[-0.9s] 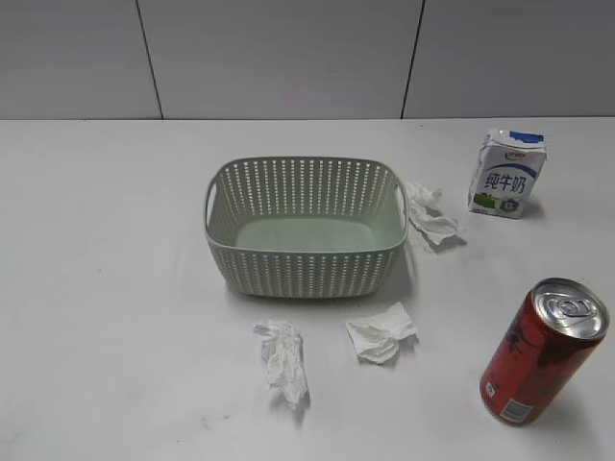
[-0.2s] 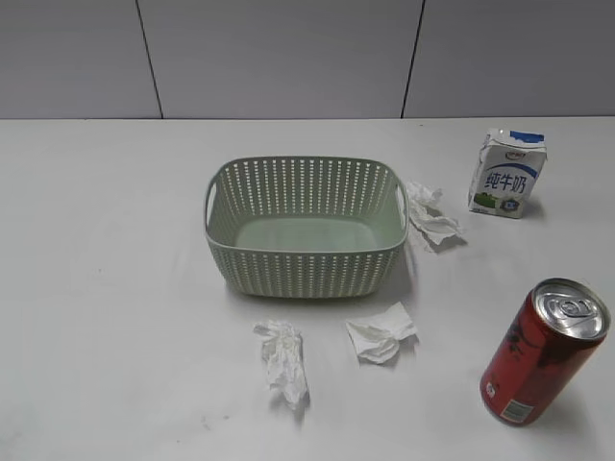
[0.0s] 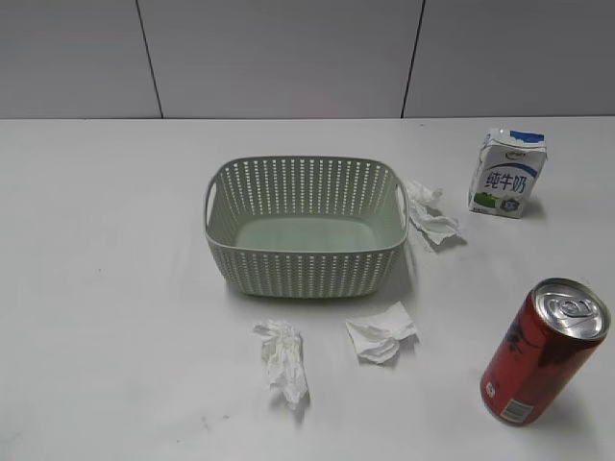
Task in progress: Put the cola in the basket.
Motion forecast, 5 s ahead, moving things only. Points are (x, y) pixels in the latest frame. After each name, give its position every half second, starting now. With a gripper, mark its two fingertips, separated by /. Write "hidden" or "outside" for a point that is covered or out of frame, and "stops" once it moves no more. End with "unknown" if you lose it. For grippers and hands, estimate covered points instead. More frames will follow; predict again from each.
red cola can: (543, 352) (543, 352) (543, 352) (543, 352) (543, 352) (514, 270) (479, 172) (444, 75) (319, 164) (307, 204) (304, 205)
robot's right gripper: outside outside (611, 325)/outside (548, 328)/(613, 307) (522, 346)/(588, 331) (529, 349)/(588, 338) (534, 319)/(591, 305) (465, 28)/(518, 18) (302, 148)/(341, 126) (287, 192)/(323, 172) (277, 190)/(324, 165)

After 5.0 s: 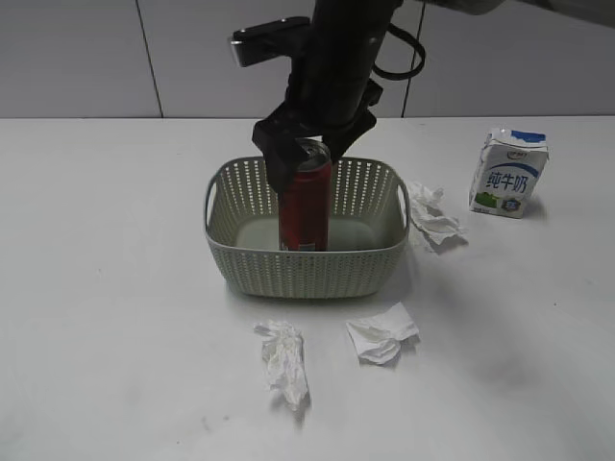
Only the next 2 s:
robot's right gripper: (277, 190)/(324, 165) (343, 77)/(399, 64) (551, 89)/(612, 89) outside outside

